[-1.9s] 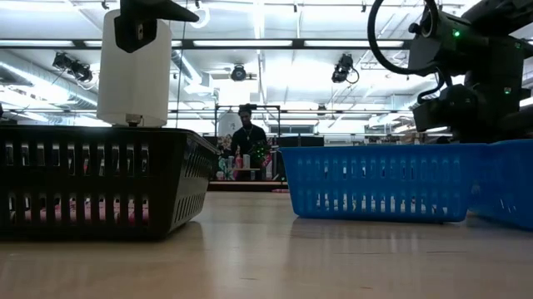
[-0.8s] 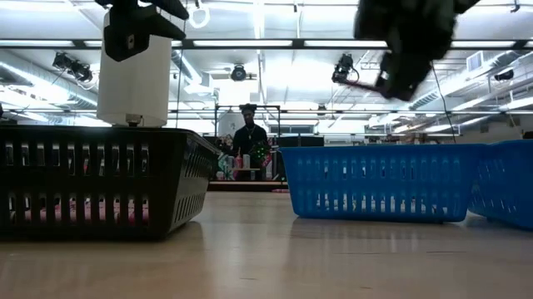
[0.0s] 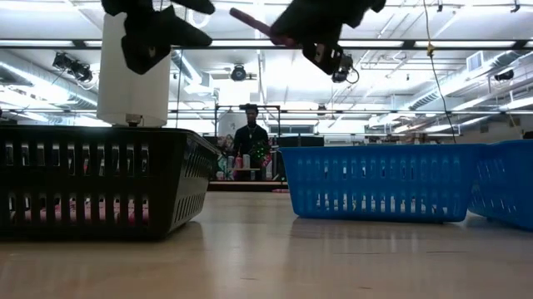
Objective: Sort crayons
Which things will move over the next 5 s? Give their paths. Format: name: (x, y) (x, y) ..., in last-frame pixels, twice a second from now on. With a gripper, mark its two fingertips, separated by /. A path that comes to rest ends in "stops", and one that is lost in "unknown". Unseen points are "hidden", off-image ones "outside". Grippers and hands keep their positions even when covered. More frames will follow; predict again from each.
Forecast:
pink marker: (261, 27) (253, 22) (252, 24) (214, 42) (47, 53) hidden hidden hidden hidden hidden hidden
robot's left gripper: (209, 39)/(211, 9) (241, 32)/outside (246, 22)/(247, 13) (224, 30)/(224, 26) (61, 41)/(60, 34) outside outside outside outside outside outside
robot's right gripper: (275, 35)/(275, 41) (266, 30)/(266, 35) (266, 30)/(266, 36) (284, 45)/(284, 63) (326, 102)/(326, 114) (325, 123)/(326, 130) (320, 135)/(322, 140) (405, 165)/(392, 169) (438, 192)/(418, 193) (443, 209)/(430, 208) (456, 210)/(451, 210)

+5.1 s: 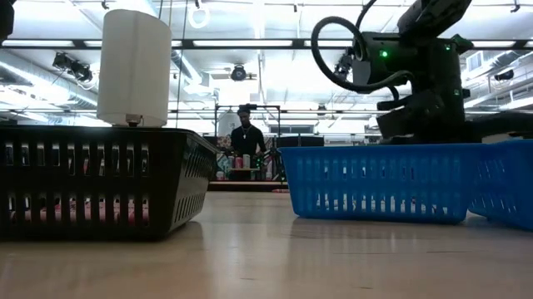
pink marker: hidden (365, 126) (325, 85) (270, 28) (244, 2) (241, 9) hidden hidden hidden hidden hidden
robot's left gripper: outside outside (102, 68)/(100, 46) (205, 22)/outside outside outside (187, 19)/(187, 15) outside outside outside outside
robot's right gripper: (458, 208)/(453, 207) (402, 149)/(399, 150) (305, 63)/(304, 68) (253, 5)/(252, 11) (250, 4)/(249, 9) (249, 7)/(249, 14) (283, 47)/(281, 62) (311, 97)/(311, 104) (310, 102)/(310, 108) (342, 141)/(339, 144) (398, 176)/(397, 176)

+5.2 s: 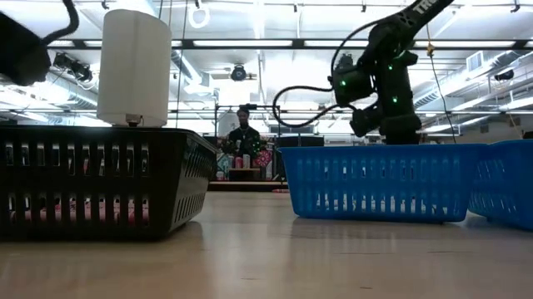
gray marker: hidden hidden hidden hidden hidden hidden (398, 143) (428, 107) (508, 116) hidden hidden
robot's left gripper: outside outside outside outside outside (44, 44)/(41, 11) (100, 60)/(102, 35) (98, 69)/(98, 47) (95, 73)/(95, 51) (96, 73)/(94, 53) (100, 73)/(98, 52)
robot's right gripper: (409, 176)/(408, 175) (426, 184)/(425, 183) (422, 186)/(421, 185) (444, 200)/(443, 199) (443, 201)/(443, 201) (413, 174)/(413, 174) (418, 144)/(417, 146) (443, 103)/(442, 106) outside outside (486, 137)/(471, 146)

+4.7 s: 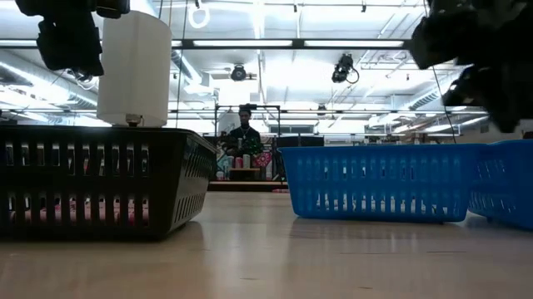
robot's left gripper: (99, 73)/(97, 53) (100, 72)/(99, 51) (101, 71)/(100, 50) (103, 72)/(103, 52) (106, 71)/(106, 50) (105, 71)/(106, 50) (109, 73)/(109, 52) (119, 78)/(119, 60) (167, 52)/(166, 32) (220, 40)/(224, 19) (240, 17)/outside
robot's right gripper: (528, 119)/(511, 132) (444, 147)/(429, 152) (412, 196)/(398, 196) (396, 192)/(384, 192) (395, 208)/(384, 208) (399, 212)/(396, 211) (409, 193)/(405, 193) (404, 162)/(401, 163) (300, 78)/(299, 81) outside outside

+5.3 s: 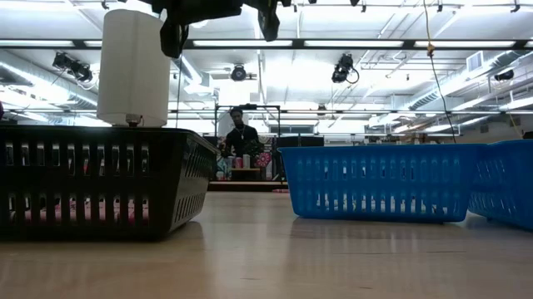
robot's left gripper: (241, 10)/(242, 4) (235, 14)/(236, 11) (90, 73)/(88, 67) outside outside outside outside outside outside outside outside
robot's right gripper: outside outside/(227, 7) (272, 43)/(273, 54) (274, 47)/(275, 57) (273, 46)/(274, 56) (268, 41)/(269, 51) (297, 77)/(298, 84) (346, 137)/(346, 139) (424, 173)/(421, 175) (396, 181)/(384, 181) (390, 199)/(378, 197)

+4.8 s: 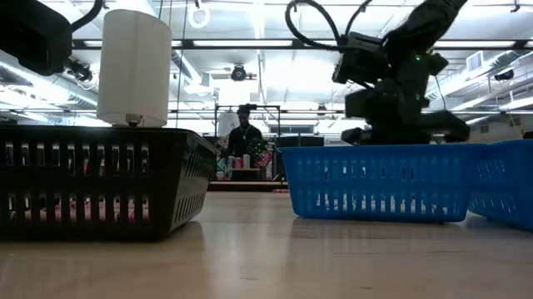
pink marker: hidden hidden hidden hidden (299, 100) (248, 19) (246, 10) (245, 2) (245, 2) (238, 16) (150, 48)
robot's left gripper: outside outside outside outside (166, 54)/(168, 40) (216, 30)/(221, 16) (225, 16)/(230, 1) outside (235, 0)/outside outside (188, 36)/(188, 33)
robot's right gripper: (386, 191)/(375, 190) (384, 198)/(372, 196) (398, 208)/(390, 207) (382, 184)/(380, 184) (311, 102)/(310, 104) (262, 22)/(261, 25) (259, 14)/(258, 18) (256, 9)/(255, 12) (256, 9)/(255, 12) (258, 8)/(255, 18) (282, 54)/(279, 70)

